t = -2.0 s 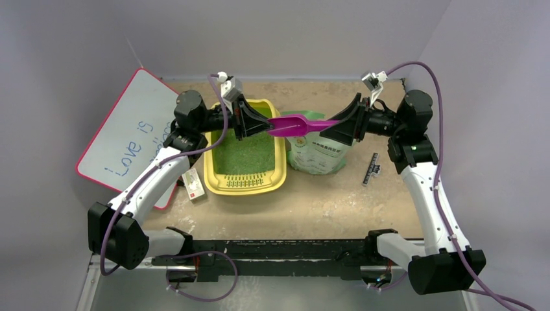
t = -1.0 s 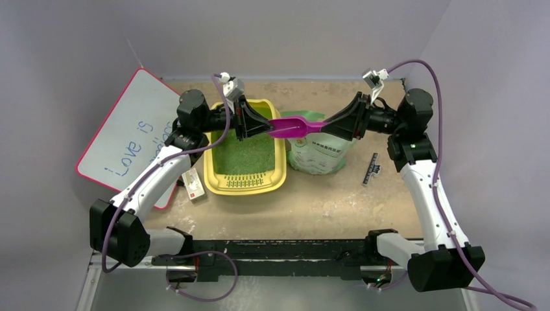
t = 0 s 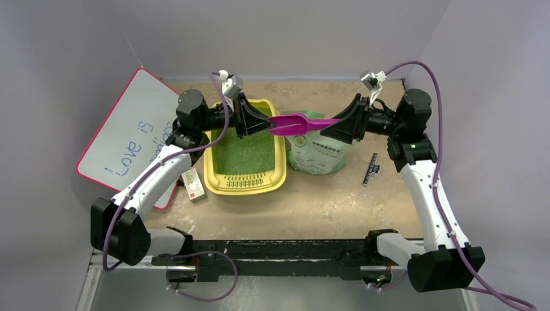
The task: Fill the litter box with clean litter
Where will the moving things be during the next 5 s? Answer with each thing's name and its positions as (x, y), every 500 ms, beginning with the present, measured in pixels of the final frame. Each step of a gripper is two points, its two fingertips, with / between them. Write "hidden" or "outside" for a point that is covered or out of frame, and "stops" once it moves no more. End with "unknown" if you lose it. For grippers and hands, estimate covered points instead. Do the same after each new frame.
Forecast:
magenta plastic scoop: (302, 125) (302, 125) (300, 126) (325, 108) (354, 100) (365, 119) (358, 129) (344, 136) (339, 137) (336, 139) (339, 143)
robot's left gripper: (275, 123)/(275, 123) (275, 123)/(275, 124) (275, 124)/(275, 125) (265, 103)/(275, 116) (269, 106)/(280, 121) (277, 112)/(287, 128) (284, 112)/(292, 127) (291, 125)/(292, 127) stops
robot's right gripper: (320, 131)/(321, 125) (320, 128)/(322, 122) (321, 127)/(321, 124) (334, 110)/(336, 109) (376, 103)/(382, 104) (376, 117)/(382, 119) (360, 123)/(366, 125) (346, 134)/(352, 135) (332, 140)/(338, 140) (329, 140)/(334, 142) (337, 135)/(338, 137)

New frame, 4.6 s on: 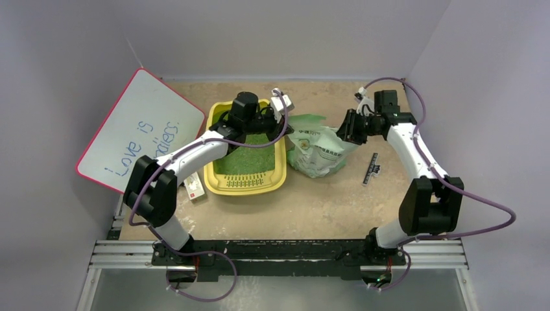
magenta plastic scoop: (336, 141) (339, 143) (342, 145) (345, 147) (346, 147) (350, 148) (355, 142) (357, 142) (357, 141) (356, 136) (355, 132)
robot's left gripper: (293, 129)/(293, 130) (292, 129)/(292, 129) (291, 128)/(291, 128) (291, 131)/(292, 131) (291, 130)/(291, 130) (290, 131)/(290, 131) (289, 126)/(290, 127) (289, 126)/(289, 126) (289, 121)/(289, 122) stops
robot's right gripper: (330, 141)/(334, 142) (339, 134)/(340, 137) (365, 138)/(365, 141) (364, 152)/(363, 155) (361, 150)/(360, 153) (365, 152)/(364, 155) (372, 142)/(371, 145) (374, 144)/(373, 148) (374, 143)/(374, 147) (374, 139)/(374, 142) (376, 135)/(376, 138)

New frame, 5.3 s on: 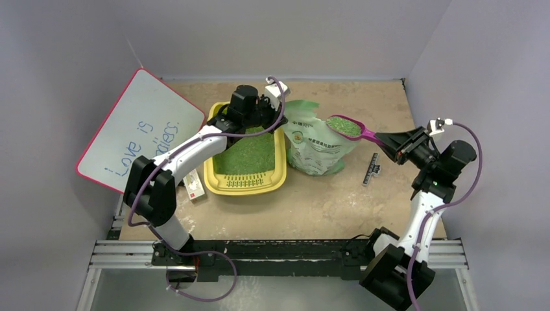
magenta plastic scoop: (355, 131) (349, 131) (335, 139) (316, 144) (293, 144) (277, 135) (270, 143) (271, 149) (266, 154) (271, 152) (275, 151)
robot's right gripper: (376, 134)/(376, 137) (370, 134)/(369, 137) (357, 140)/(357, 142) (338, 145)/(338, 149) (308, 145)/(309, 148) (289, 130)/(292, 133) (282, 139)/(285, 141) (288, 148)/(291, 150) (275, 149)/(279, 151) (272, 150)/(276, 152) (290, 147)/(294, 149)

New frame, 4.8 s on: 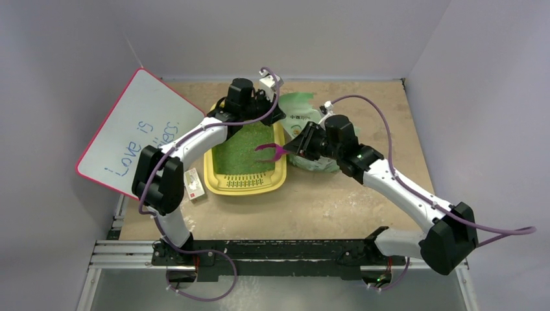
magenta plastic scoop: (274, 151) (277, 150) (280, 146) (280, 146) (284, 150) (304, 150) (327, 148) (357, 142) (364, 134) (357, 130) (349, 134)
pale green litter bag: (314, 134) (313, 134) (313, 134) (313, 134) (313, 134) (313, 135) (314, 136) (315, 138) (317, 142) stops
robot's left gripper: (284, 115)/(285, 115) (284, 114)/(285, 115) (284, 115)/(285, 116) (284, 115)/(285, 115) (284, 116)/(285, 116) (284, 117)/(285, 117) (285, 117)/(285, 117) (285, 118)/(286, 118) (287, 124)/(288, 124) stops
robot's right gripper: (285, 147)/(289, 149) (288, 146)/(293, 148) (293, 141)/(298, 142) (289, 141)/(294, 141) (289, 145)/(294, 146) (307, 142)/(310, 143) (339, 141)/(343, 142) (367, 136)/(373, 138) (375, 128)/(382, 129) (362, 125)/(369, 126) (351, 130)/(357, 130)

